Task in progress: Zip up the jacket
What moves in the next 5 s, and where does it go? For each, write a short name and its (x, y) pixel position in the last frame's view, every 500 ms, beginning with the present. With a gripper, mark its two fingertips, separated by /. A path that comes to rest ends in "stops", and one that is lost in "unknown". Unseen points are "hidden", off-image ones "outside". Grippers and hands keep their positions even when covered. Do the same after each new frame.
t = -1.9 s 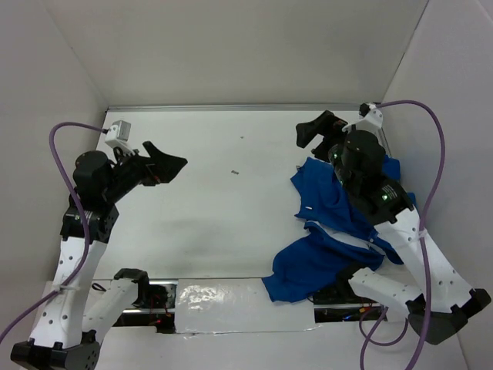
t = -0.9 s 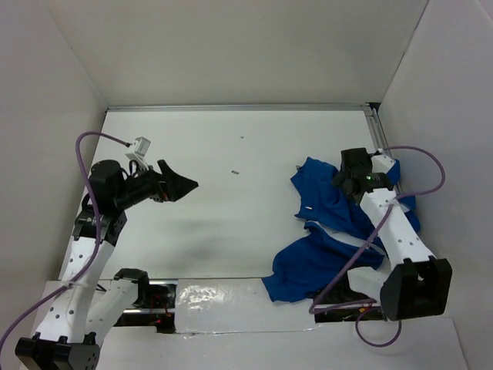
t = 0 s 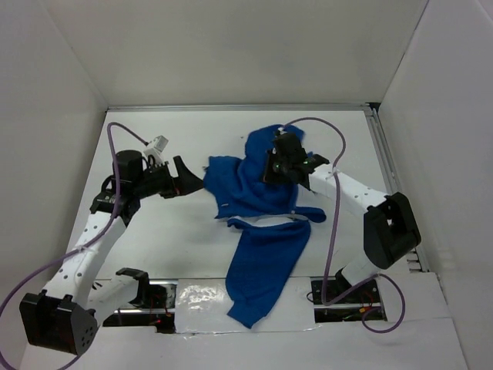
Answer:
blue zip jacket: (264, 216) (256, 218) (250, 218) (255, 198) (243, 192) (226, 212) (221, 218) (222, 218) (231, 204) (233, 200) (233, 200)
robot's left gripper: (189, 186)/(205, 183) (192, 202)/(211, 195) (218, 195)/(219, 194) (207, 152)/(207, 152) (185, 124)/(185, 124) (177, 126)/(200, 120) (178, 194)/(198, 185) (199, 186)/(218, 178) (218, 144)/(234, 137) (166, 155)/(185, 143) (145, 203)/(161, 185)
robot's right gripper: (262, 179)/(263, 179) (270, 164)/(295, 168) (277, 177)/(280, 177) (324, 137)/(324, 137) (350, 111)/(350, 111) (301, 151)/(324, 161) (281, 179)/(303, 188) (264, 172)/(286, 180) (293, 138)/(310, 151) (255, 167)/(281, 163) (227, 247)/(246, 227)

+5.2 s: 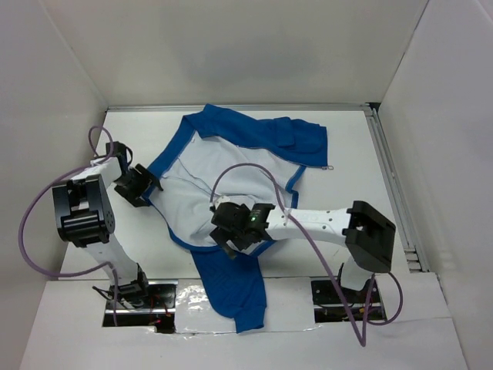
blue zip jacket: (233, 200) (234, 186) (234, 174) (233, 176) (233, 174) (234, 170) (233, 182) (229, 189) (229, 188) (229, 164) (228, 161)
robot's left gripper: (149, 204)/(161, 189) (157, 185)/(157, 185) (192, 105)/(209, 93) (196, 146)/(216, 137) (193, 210)/(213, 201) (181, 187)/(200, 175) (179, 151)/(195, 139) (177, 160)/(196, 149) (213, 218)/(233, 215) (225, 198)/(243, 193) (219, 201)/(238, 202)
robot's right gripper: (232, 251)/(252, 233) (244, 231)/(245, 231) (282, 177)/(286, 181) (269, 156)/(294, 160) (274, 162)/(298, 168) (251, 187)/(274, 189) (180, 219)/(201, 213) (236, 205)/(260, 205) (270, 221)/(294, 229) (275, 179)/(297, 187) (283, 163)/(308, 172)

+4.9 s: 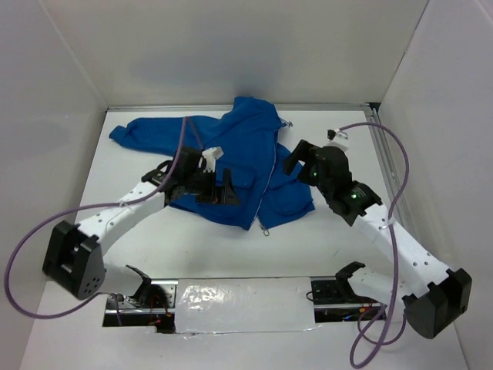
robot's left gripper: (219, 201)/(238, 201) (213, 218)/(231, 220) (214, 217)/(233, 219) (214, 215)/(232, 217) (212, 216)/(231, 217) (221, 213)/(241, 218) (226, 220)/(244, 227) (237, 223)/(237, 223) (243, 204)/(243, 204) (189, 135)/(189, 135) (207, 161)/(207, 161)
robot's right gripper: (283, 162)/(307, 171) (268, 218)/(292, 216) (259, 219)/(282, 215) (260, 220)/(278, 218) (266, 218)/(272, 217) (264, 221)/(264, 220) (266, 221)/(266, 221) (266, 223)/(267, 223) (266, 194)/(267, 194) (299, 158)/(299, 158) (269, 177)/(269, 177)

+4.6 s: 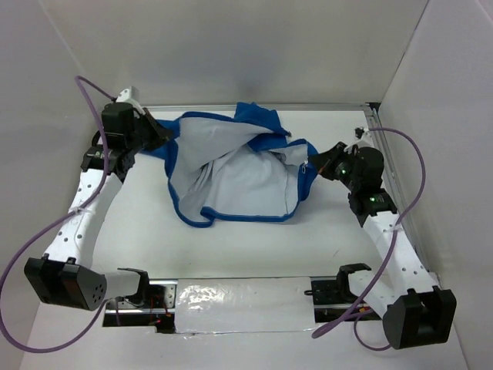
blue zip jacket: (233, 164) (227, 163) (223, 163) (223, 163) (223, 163) stops
robot's left gripper: (172, 132)/(172, 132) (221, 170)/(221, 170) (238, 173)/(238, 173) (243, 173)/(243, 173) (240, 172)/(240, 172) (242, 172)/(242, 172) stops
robot's right gripper: (310, 157)/(310, 157) (258, 184)/(258, 184) (248, 174)/(248, 174) (250, 170)/(250, 170) (257, 173)/(257, 173) (254, 174)/(255, 174) (255, 172)/(255, 172) (256, 171)/(256, 171) (255, 175)/(255, 175) (258, 171)/(259, 171) (257, 170)/(258, 170)

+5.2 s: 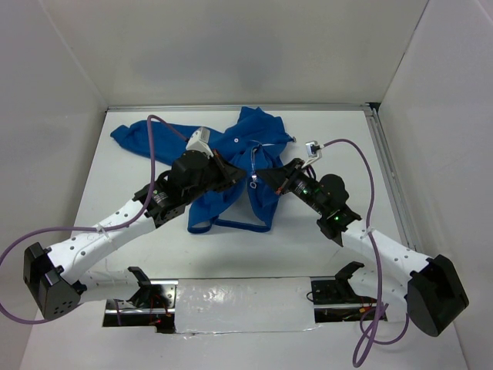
robot's left gripper: (245, 171)/(245, 171) (245, 171)/(245, 171) (245, 171)/(245, 171) (245, 174)/(245, 174) (245, 177)/(245, 177) (247, 180)/(247, 180) (249, 192)/(249, 192) (252, 200)/(256, 202) (243, 198)/(257, 202) (235, 202)/(251, 201) (248, 206)/(254, 205)
robot's right gripper: (257, 170)/(257, 170) (257, 171)/(257, 171) (257, 171)/(257, 171) (257, 170)/(257, 170) (256, 168)/(257, 168) (255, 165)/(255, 165) (255, 172)/(255, 172) (260, 184)/(260, 184) (260, 188)/(261, 188) stops

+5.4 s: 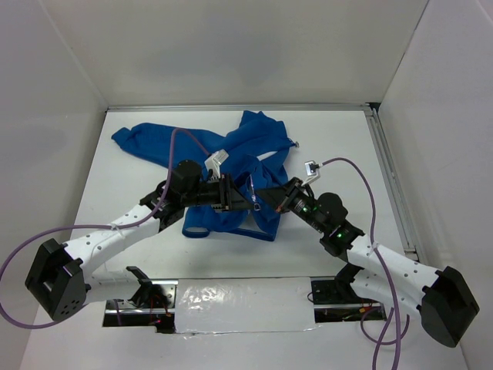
robot's left gripper: (249, 205)/(253, 205) (249, 202)/(254, 202) (249, 198)/(252, 198) (254, 200)/(254, 200) (256, 202)/(257, 202) (261, 205)/(261, 205) (263, 196)/(263, 196) (262, 191)/(262, 191) stops
robot's right gripper: (256, 190)/(256, 190) (257, 190)/(257, 190) (257, 190)/(257, 190) (255, 189)/(255, 190) (261, 186)/(261, 186) (265, 189)/(265, 189) (261, 188)/(276, 188) (262, 211)/(281, 207) (254, 207)/(269, 204) (255, 196)/(268, 194) (256, 198)/(268, 195)

